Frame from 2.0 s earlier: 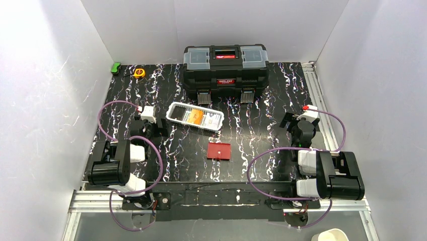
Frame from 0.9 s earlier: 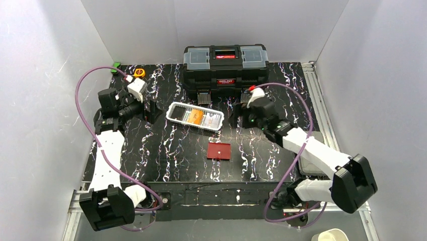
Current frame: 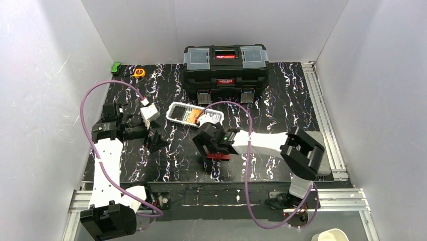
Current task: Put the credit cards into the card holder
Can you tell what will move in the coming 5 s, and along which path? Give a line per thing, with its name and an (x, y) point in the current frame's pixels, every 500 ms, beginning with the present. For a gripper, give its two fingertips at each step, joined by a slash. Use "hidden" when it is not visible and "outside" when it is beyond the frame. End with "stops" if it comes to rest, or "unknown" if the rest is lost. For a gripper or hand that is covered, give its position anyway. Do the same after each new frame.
red card holder: (219, 151) (219, 152) (224, 158) (229, 164) (229, 164) (217, 164) (216, 164) (216, 164) (211, 164) stops
left gripper: (151, 152)/(169, 143) (151, 155)/(169, 146) (151, 157)/(169, 147) (151, 158)/(170, 148) (151, 158)/(170, 148) (152, 160)/(171, 152) (154, 164)/(173, 157) (160, 169)/(177, 164) (162, 168)/(179, 164) (172, 167)/(186, 162) (182, 166)/(194, 160)
right gripper: (197, 146)/(206, 158) (201, 150)/(208, 160) (218, 154)/(223, 165) (235, 158)/(238, 170) (232, 158)/(232, 168) (224, 153)/(226, 158) (215, 150)/(222, 153) (225, 167)/(229, 176) (225, 163)/(231, 169) (222, 162)/(229, 168) (219, 161)/(227, 167)

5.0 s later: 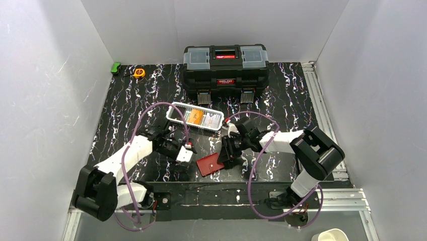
red card holder: (210, 164) (208, 165) (207, 165) (207, 165) (206, 164) (207, 161) (207, 156) (206, 152) (203, 149) (201, 151) (198, 141)
left gripper: (181, 166)/(193, 160) (194, 168)/(200, 159) (192, 166)/(201, 159) (196, 169)/(202, 161) (197, 170)/(202, 163) (189, 166)/(198, 158) (184, 162)/(199, 156) (182, 159)/(201, 156) (180, 159)/(201, 158) (194, 152)/(201, 151) (197, 141)/(199, 138)
right gripper: (219, 162)/(227, 167) (216, 155)/(223, 160) (219, 159)/(226, 166) (217, 162)/(223, 168) (215, 161)/(220, 165) (214, 158)/(218, 161) (214, 155)/(216, 158) (212, 152)/(214, 155) (209, 150)/(211, 152) (208, 149)/(210, 152) (209, 139)/(220, 150)

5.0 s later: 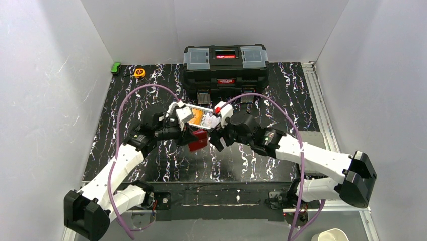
red card holder: (197, 140) (196, 130) (196, 129) (199, 131) (199, 132) (200, 133) (205, 137) (209, 142) stops
left gripper: (197, 140)/(199, 138) (195, 130)/(196, 127) (195, 128)/(196, 125) (198, 129)/(199, 126) (198, 129)/(199, 127) (199, 131)/(201, 129) (203, 135)/(204, 133) (207, 139)/(208, 137) stops
right gripper: (209, 138)/(220, 150) (208, 131)/(216, 139) (200, 132)/(208, 142) (200, 130)/(207, 141) (203, 129)/(209, 139) (205, 130)/(210, 139) (216, 136)/(228, 147) (224, 137)/(224, 149) (231, 132)/(227, 146) (222, 135)/(219, 151) (216, 140)/(215, 148)

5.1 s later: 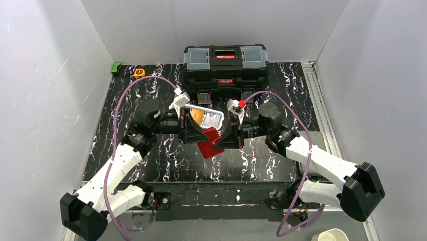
red card holder: (210, 143) (208, 143) (199, 137) (197, 135) (198, 133) (198, 132) (198, 133) stops
left gripper: (209, 140)/(209, 138) (208, 138)/(208, 136) (199, 132)/(200, 130) (197, 130)/(198, 128) (198, 128)/(199, 126) (199, 127)/(200, 125) (199, 129)/(200, 127) stops
right gripper: (215, 142)/(214, 147) (213, 144)/(213, 148) (210, 135)/(221, 144) (212, 133)/(223, 141) (201, 135)/(213, 142) (201, 132)/(210, 137) (203, 131)/(210, 137) (202, 130)/(211, 140) (196, 134)/(203, 146) (189, 133)/(196, 146) (188, 133)/(195, 143)

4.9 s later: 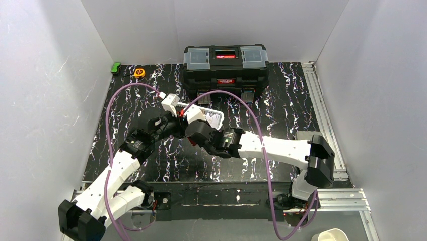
red card holder: (196, 136) (196, 137) (197, 137) (196, 137) (196, 137) (196, 137) (196, 136) (198, 137) (197, 133) (197, 128) (196, 127)
right gripper: (187, 133)/(194, 143) (192, 133)/(198, 142) (197, 133)/(202, 141) (202, 135)/(208, 146) (201, 136)/(208, 148) (199, 136)/(205, 147) (197, 136)/(202, 145) (205, 132)/(210, 140) (213, 127)/(218, 136) (205, 124)/(213, 130) (202, 121)/(210, 127)

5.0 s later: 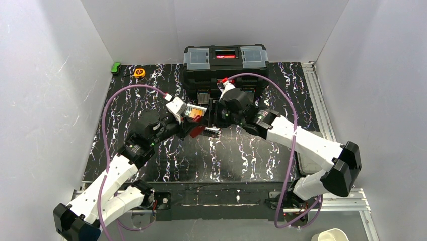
red card holder: (196, 127) (195, 125) (194, 125) (194, 126) (194, 127) (197, 129) (197, 129) (196, 129) (195, 124) (195, 116) (195, 114)
left gripper: (196, 125)/(197, 123) (196, 123)/(197, 121) (195, 123)/(197, 121) (195, 124)/(197, 122) (196, 125)/(197, 123) (198, 127)/(199, 125) (198, 128)/(199, 126) (198, 129)/(198, 127) (195, 125)/(196, 122) (195, 117)/(194, 115) (195, 115)/(193, 113)
right gripper: (202, 121)/(209, 127) (201, 119)/(206, 124) (201, 116)/(206, 120) (201, 116)/(205, 121) (201, 117)/(205, 122) (205, 122)/(209, 128) (209, 128)/(218, 137) (213, 133)/(226, 146) (208, 131)/(217, 143) (202, 121)/(213, 129) (199, 116)/(210, 122)

